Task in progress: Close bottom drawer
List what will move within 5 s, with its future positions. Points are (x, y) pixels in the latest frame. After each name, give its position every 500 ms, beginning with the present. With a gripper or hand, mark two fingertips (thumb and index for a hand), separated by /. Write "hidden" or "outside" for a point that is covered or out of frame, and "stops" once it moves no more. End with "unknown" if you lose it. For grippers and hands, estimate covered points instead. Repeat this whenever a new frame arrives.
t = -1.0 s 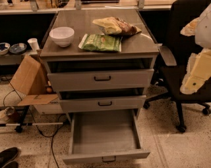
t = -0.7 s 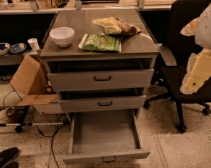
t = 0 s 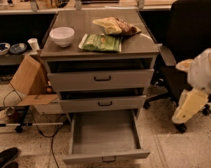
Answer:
robot gripper: (176, 67)/(175, 121) (171, 101)/(166, 150) (165, 119)/(160, 162) (160, 129)/(156, 165) (154, 139)/(152, 167) (147, 155)/(146, 167) (140, 164)/(140, 167) (131, 167)/(132, 167) (119, 167)/(120, 167) (114, 164)/(115, 167) (113, 161)/(114, 165)

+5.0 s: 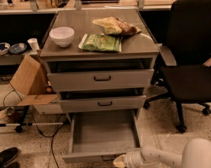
gray drawer with black handle: (105, 136) (105, 135) (105, 134) (105, 132) (105, 128) (105, 125) (104, 123) (104, 121) (104, 120) (104, 118) (104, 117)
robot gripper: (113, 161)/(114, 165) (113, 160)/(114, 163) (115, 157)/(113, 164) (117, 151)/(111, 164) (122, 144)/(112, 163) (120, 139)/(110, 158) (118, 136)/(110, 151) (115, 134)/(110, 143) (113, 131)/(110, 136) (111, 131)/(109, 134) (109, 130)/(107, 133)
human hand: outside outside outside outside outside (0, 116)/(5, 115) (1, 111)/(9, 109) (2, 103)/(15, 100) (3, 95)/(20, 91) (2, 92)/(20, 88) (2, 89)/(19, 84)

